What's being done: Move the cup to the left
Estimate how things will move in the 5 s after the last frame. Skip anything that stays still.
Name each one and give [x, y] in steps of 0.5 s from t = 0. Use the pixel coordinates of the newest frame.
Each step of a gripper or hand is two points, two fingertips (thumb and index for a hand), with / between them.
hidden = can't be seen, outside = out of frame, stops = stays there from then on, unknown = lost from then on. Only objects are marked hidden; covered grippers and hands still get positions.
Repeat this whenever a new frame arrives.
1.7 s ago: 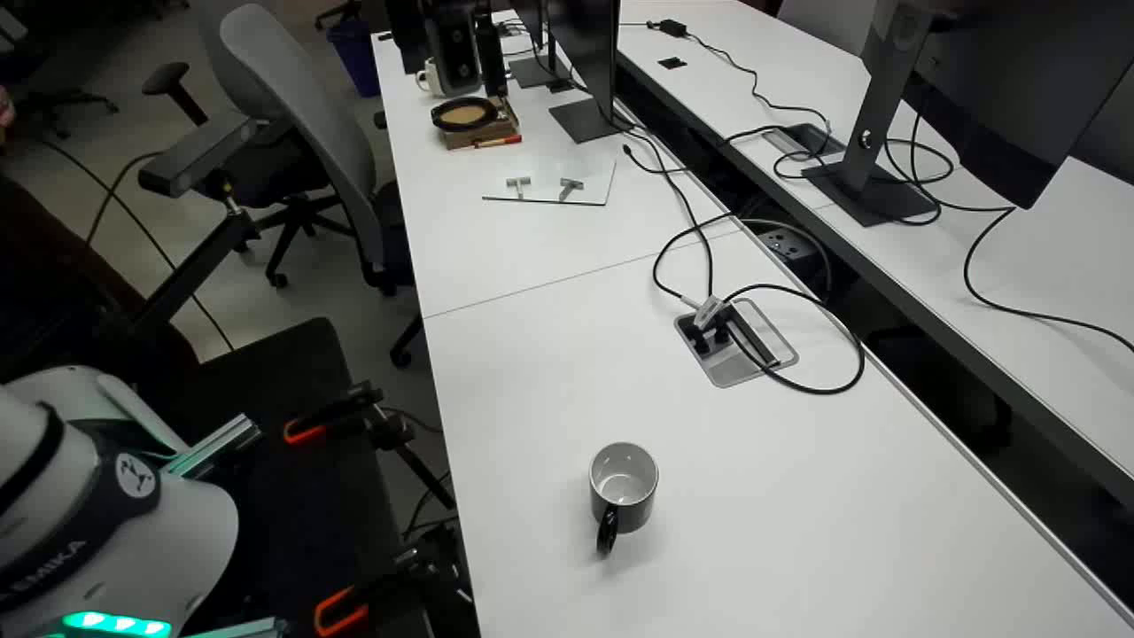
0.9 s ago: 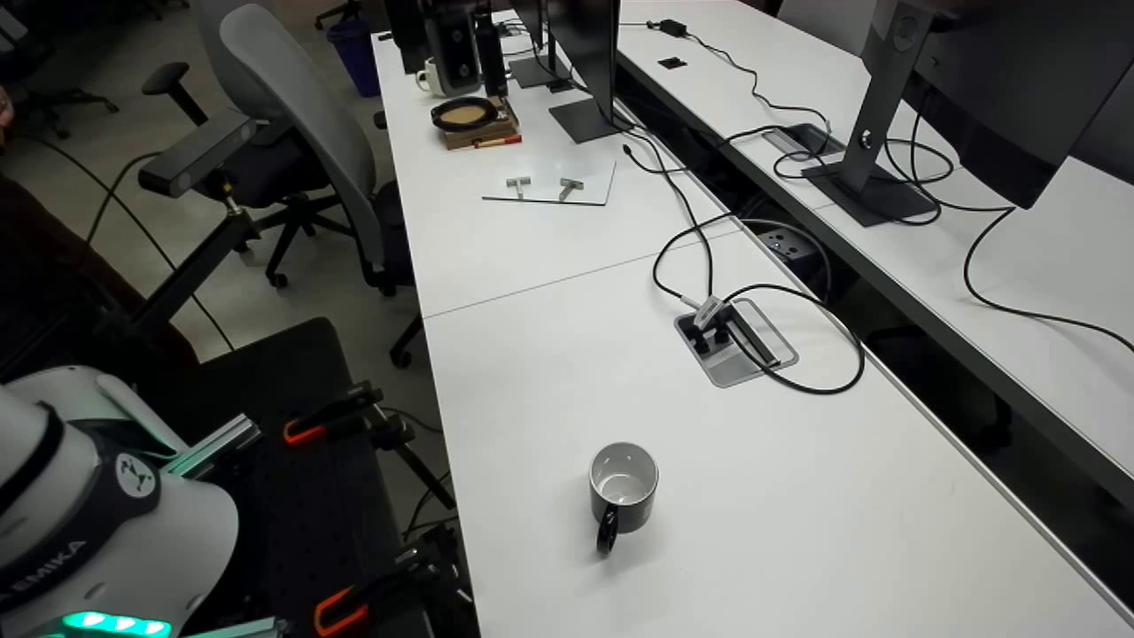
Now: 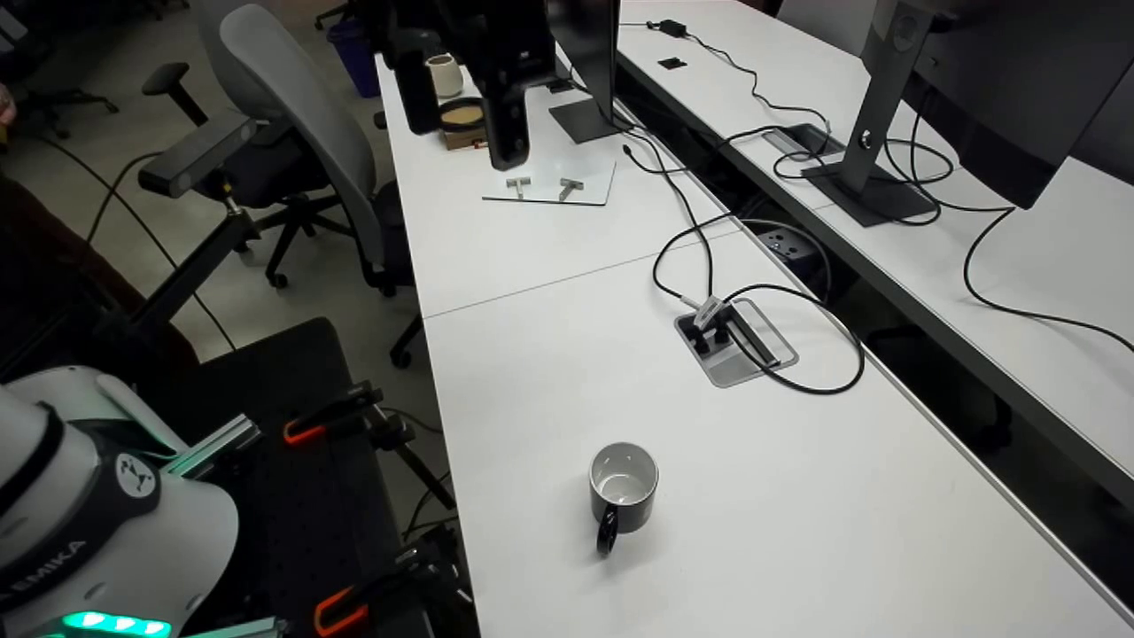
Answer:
gripper: [519, 165]/[440, 136] [559, 265]/[476, 222] [551, 316]/[469, 268] [589, 292]/[500, 259] [579, 345]/[495, 310] [578, 390]/[496, 355] [545, 457]/[467, 420] [540, 468]/[463, 429] [586, 435]/[508, 409] [572, 481]/[499, 452] [561, 501]/[494, 469]

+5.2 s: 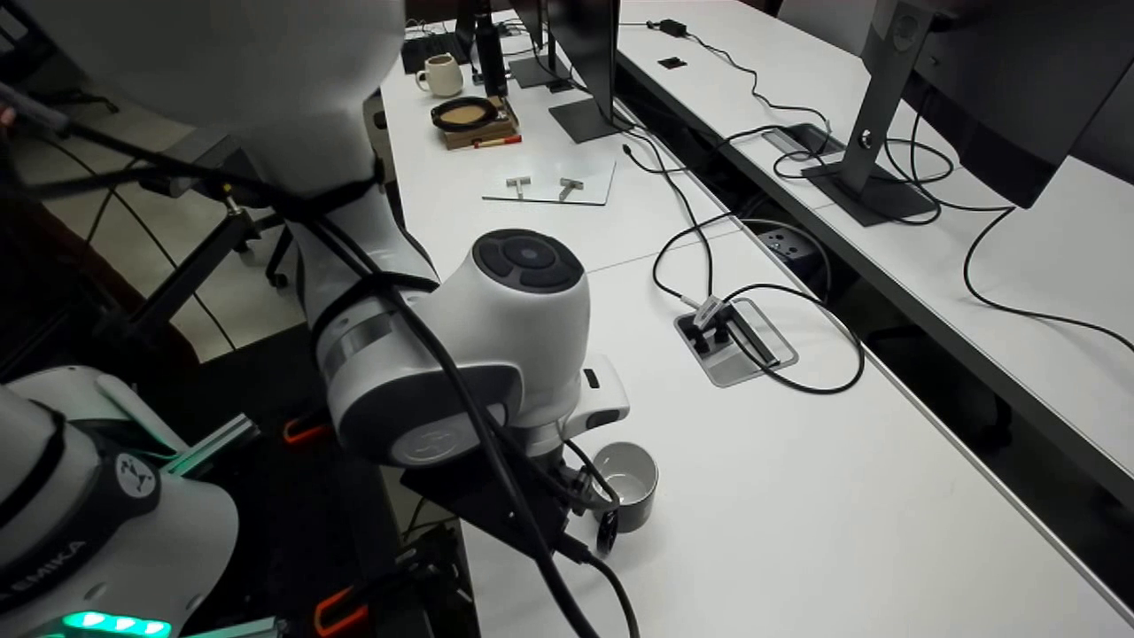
gripper: [561, 510]/[497, 477] [567, 512]/[502, 478] [580, 523]/[514, 487] [600, 533]/[533, 497] [605, 542]/[539, 505] [615, 548]/[549, 510] [604, 544]/[570, 525] [625, 547]/[562, 511] [617, 543]/[574, 519] [632, 542]/[569, 507] [615, 534]/[581, 516]

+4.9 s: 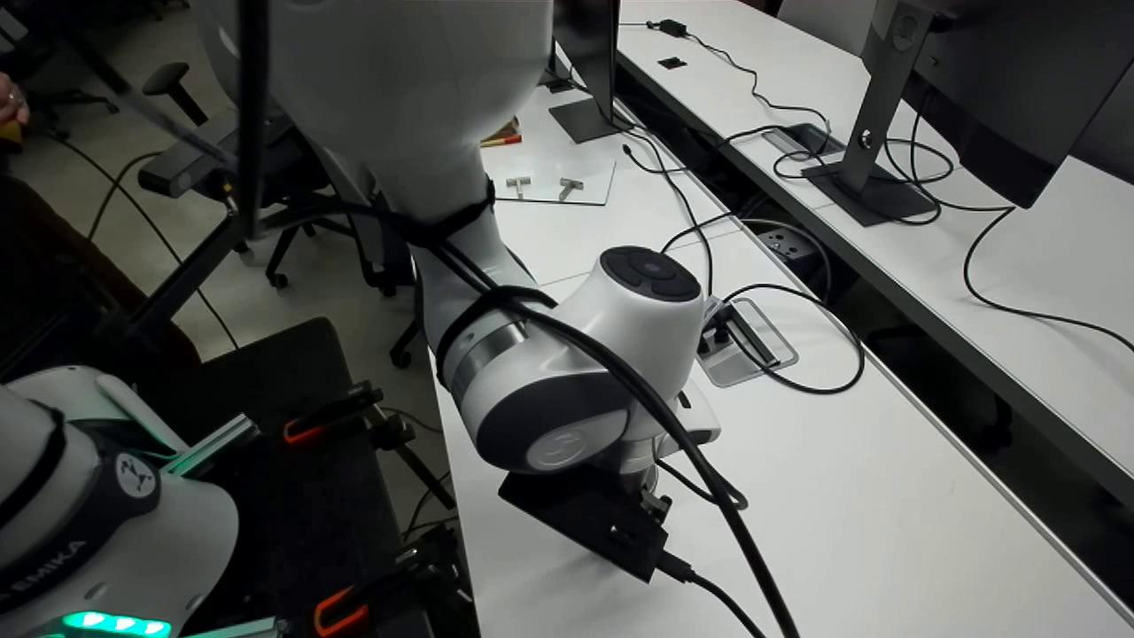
black mug with white interior: hidden hidden hidden hidden hidden [620, 464] [615, 442] [613, 416] [613, 391] [611, 358] [602, 325]
human hand: [9, 82]/[25, 112] [8, 82]/[24, 112] [7, 82]/[23, 112] [7, 82]/[23, 112] [7, 82]/[23, 112] [7, 80]/[26, 112] [8, 81]/[28, 113] [14, 97]/[39, 136] [21, 104]/[61, 138] [38, 104]/[89, 120] [57, 115]/[109, 125]
gripper: [621, 537]/[577, 513] [602, 526]/[591, 519] [602, 526]/[591, 519] [602, 523]/[590, 516] [604, 504]/[592, 497] [607, 492]/[596, 486] [606, 465]/[594, 461] [607, 434]/[596, 431] [611, 407]/[600, 405] [614, 371]/[603, 370] [610, 329]/[599, 329]

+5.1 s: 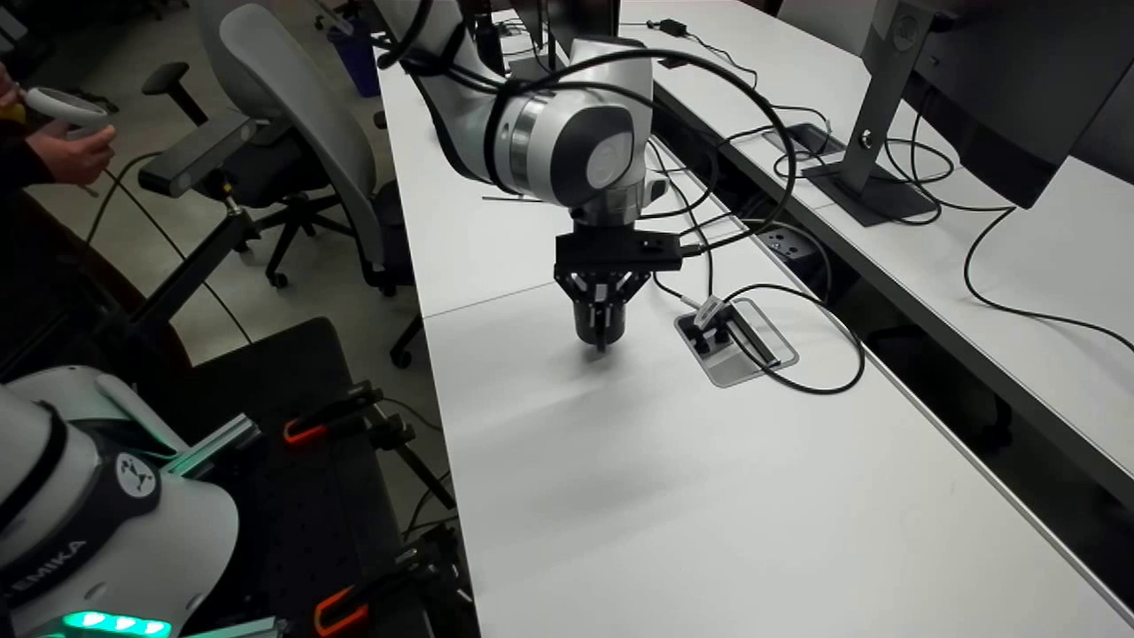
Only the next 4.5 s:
black mug with white interior: [599, 317] [584, 317] [577, 308] [577, 303] [592, 298] [604, 303] [607, 308] stops
human hand: [62, 119]/[113, 129] [64, 114]/[115, 123] [70, 115]/[121, 125] [79, 119]/[127, 134] [74, 117]/[120, 126] [74, 120]/[120, 128] [74, 124]/[125, 129] [46, 110]/[80, 123] [12, 88]/[30, 112] [7, 82]/[28, 106]
gripper: [607, 323]/[596, 324] [596, 324]/[586, 325] [591, 313]/[581, 314] [589, 308]/[579, 308] [599, 304]/[590, 303] [609, 307]/[599, 306] [622, 312]/[596, 309] [643, 309]/[589, 303] [640, 329]/[582, 319] [645, 343]/[579, 331]

